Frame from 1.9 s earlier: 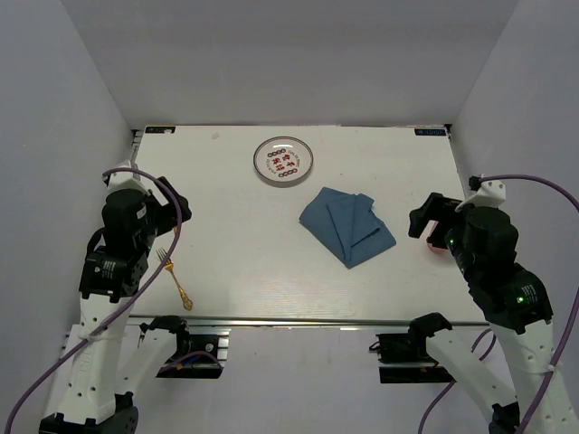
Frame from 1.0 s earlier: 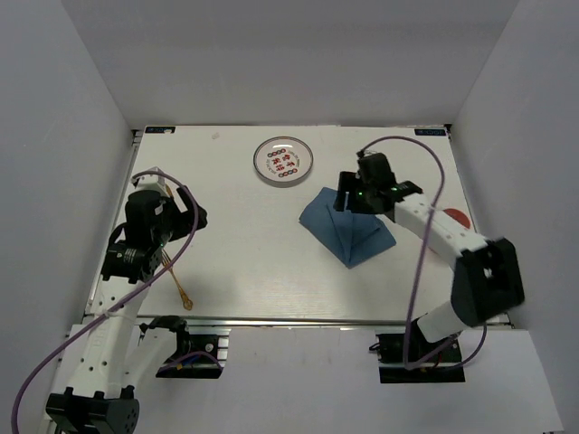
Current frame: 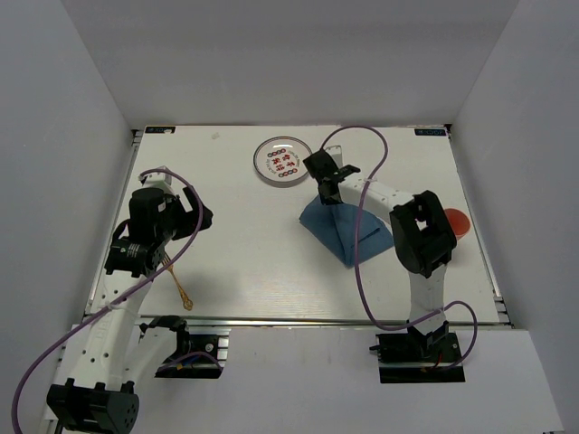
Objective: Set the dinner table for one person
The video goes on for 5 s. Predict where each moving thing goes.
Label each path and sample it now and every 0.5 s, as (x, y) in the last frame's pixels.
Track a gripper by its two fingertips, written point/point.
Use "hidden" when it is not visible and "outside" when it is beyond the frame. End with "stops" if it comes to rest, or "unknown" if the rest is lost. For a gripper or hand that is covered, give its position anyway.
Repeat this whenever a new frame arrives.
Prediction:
blue cloth placemat: (347, 226) (316, 228) (268, 245) (263, 252) (263, 252) (263, 252) (264, 252) (266, 250) (268, 247) (258, 211) (275, 153)
robot's left gripper: (182, 221)/(210, 212) (175, 222)/(204, 212) (162, 227)/(190, 213) (182, 232)/(209, 218) (199, 244)/(223, 229) (181, 256)/(204, 235) (185, 264)/(207, 243) (198, 272)/(213, 258) (209, 255)/(209, 255) (205, 199)/(205, 199) (188, 91)/(188, 91)
robot's right gripper: (336, 199)/(336, 199) (263, 213)/(263, 213) (219, 256)/(231, 245) (268, 230)/(293, 225) (267, 243)/(290, 243) (232, 223)/(255, 227) (262, 237)/(262, 237) (272, 234)/(272, 234) (272, 234)/(272, 234) (297, 188)/(297, 188) (357, 76)/(357, 76)

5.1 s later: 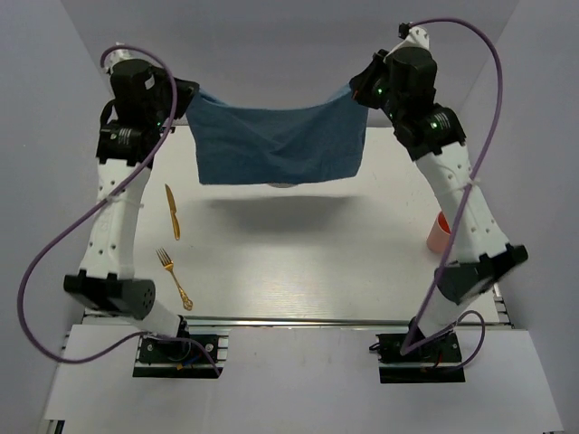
blue cloth placemat: (279, 143) (286, 130) (291, 183) (291, 215) (291, 218) (294, 230) (295, 236) stops
robot's left gripper: (194, 84)/(194, 84) (212, 69)/(212, 69) (215, 183)/(219, 179) (206, 209)/(225, 195) (239, 213)/(257, 197) (241, 238)/(260, 221) (240, 249)/(260, 232) (238, 239)/(259, 222) (235, 243)/(256, 227) (234, 237)/(255, 220) (230, 224)/(252, 208)
robot's right gripper: (354, 80)/(354, 80) (375, 76)/(375, 76) (372, 189)/(375, 191) (351, 194)/(371, 201) (320, 191)/(343, 196) (332, 221)/(354, 228) (336, 229)/(358, 238) (337, 229)/(358, 239) (337, 229)/(359, 239) (335, 223)/(357, 232) (338, 223)/(361, 232)

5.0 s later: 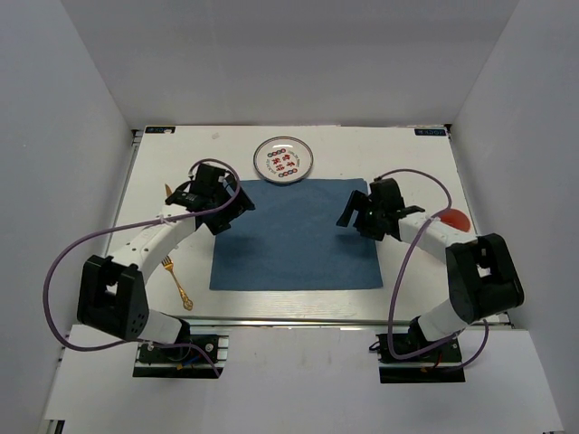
white plate with red pattern: (283, 161) (283, 161) (284, 155) (285, 145) (293, 173) (300, 218) (298, 223) (298, 229) stops
robot's left gripper: (230, 224)/(252, 208) (213, 216)/(240, 202) (198, 223)/(228, 217) (193, 227)/(223, 223) (187, 224)/(217, 218) stops
robot's right gripper: (338, 223)/(361, 232) (311, 162)/(332, 169) (306, 158)/(314, 162) (307, 156)/(307, 156) (323, 172)/(323, 172) (327, 211)/(327, 211) (327, 224)/(327, 224) (325, 223)/(325, 223) (321, 212)/(335, 220) (378, 170)/(405, 183) (432, 192)/(456, 208)

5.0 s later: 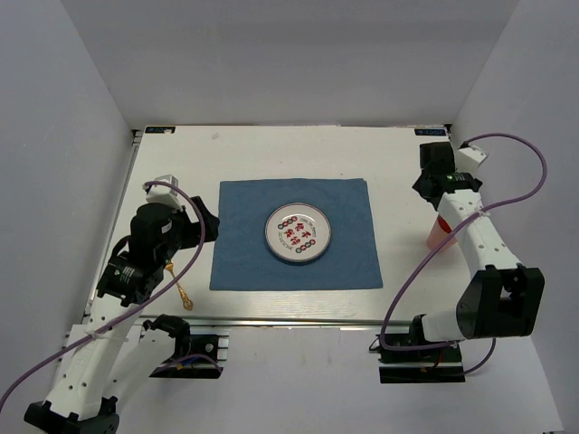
pink cup: (449, 230) (446, 228) (428, 210) (357, 166) (355, 180) stops
gold knife: hidden hidden hidden hidden hidden hidden hidden (173, 212) (173, 212) (180, 204) (197, 202)
robot's left gripper: (187, 224)/(217, 219) (188, 224)/(218, 219) (188, 224)/(219, 219) (184, 224)/(214, 218) (183, 225)/(214, 218) (183, 225)/(214, 218) (183, 241)/(210, 226) (165, 227)/(187, 211) (170, 223)/(188, 215) (183, 213)/(183, 213) (198, 212)/(199, 212)
robot's right gripper: (431, 190)/(455, 207) (431, 217)/(441, 224) (421, 196)/(421, 197) (346, 158)/(347, 158) (342, 175)/(343, 175) (329, 176)/(352, 176) (330, 148)/(359, 148) (309, 226)/(331, 222) (308, 224)/(329, 217) (316, 221)/(337, 214) (320, 223)/(342, 216)

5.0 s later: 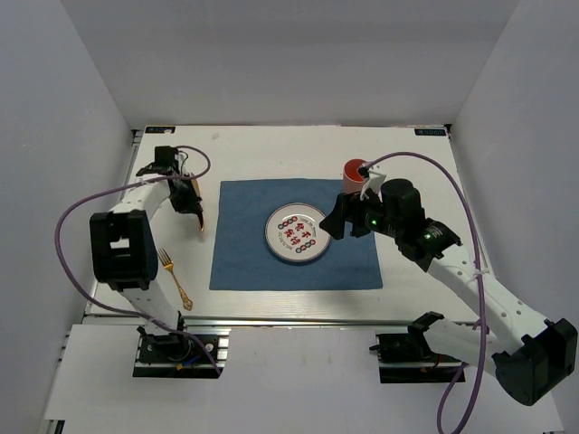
gold knife: (197, 202) (241, 217) (290, 237) (334, 248) (357, 245) stops
robot's left gripper: (198, 211)/(200, 210) (241, 219)/(242, 219) (289, 244)/(291, 244) (333, 252)/(335, 252) (357, 253)/(359, 253) (359, 253)/(360, 252) (357, 254)/(365, 252) (347, 253)/(368, 248) (185, 236)/(204, 209) (160, 283)/(177, 258) (174, 282)/(180, 273)
robot's right gripper: (320, 223)/(343, 216) (333, 203)/(359, 199) (357, 186)/(389, 186) (379, 181)/(414, 183) (388, 186)/(423, 188) (392, 188)/(428, 189) (392, 188)/(428, 190) (392, 188)/(428, 190) (366, 202)/(397, 201) (343, 208)/(371, 205) (336, 214)/(362, 211)

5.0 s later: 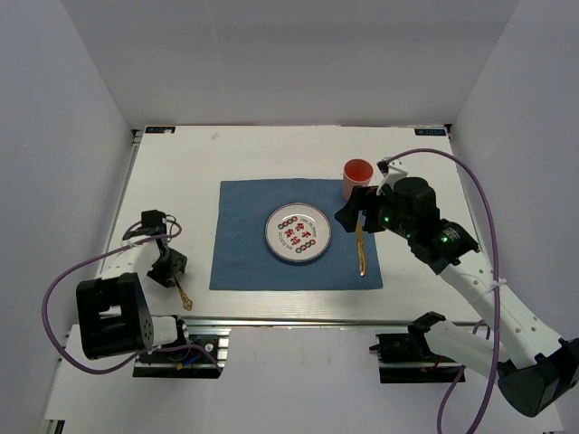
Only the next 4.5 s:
gold fork: (175, 279) (184, 236) (197, 205) (229, 229) (233, 237) (234, 244) stops
robot's left gripper: (173, 284)/(182, 272) (177, 259)/(177, 259) (200, 201)/(200, 201) (229, 228)/(229, 228) (234, 236)/(234, 236) (234, 242)/(234, 242) (235, 244)/(235, 244) (227, 243)/(237, 242) (166, 213)/(200, 201) (125, 231)/(160, 213)
robot's right gripper: (336, 214)/(362, 211) (340, 211)/(366, 208) (340, 215)/(367, 209) (349, 215)/(377, 209) (350, 217)/(378, 210) (349, 218)/(376, 211) (349, 218)/(376, 211) (349, 218)/(376, 211) (384, 212)/(418, 212) (424, 220)/(462, 223)

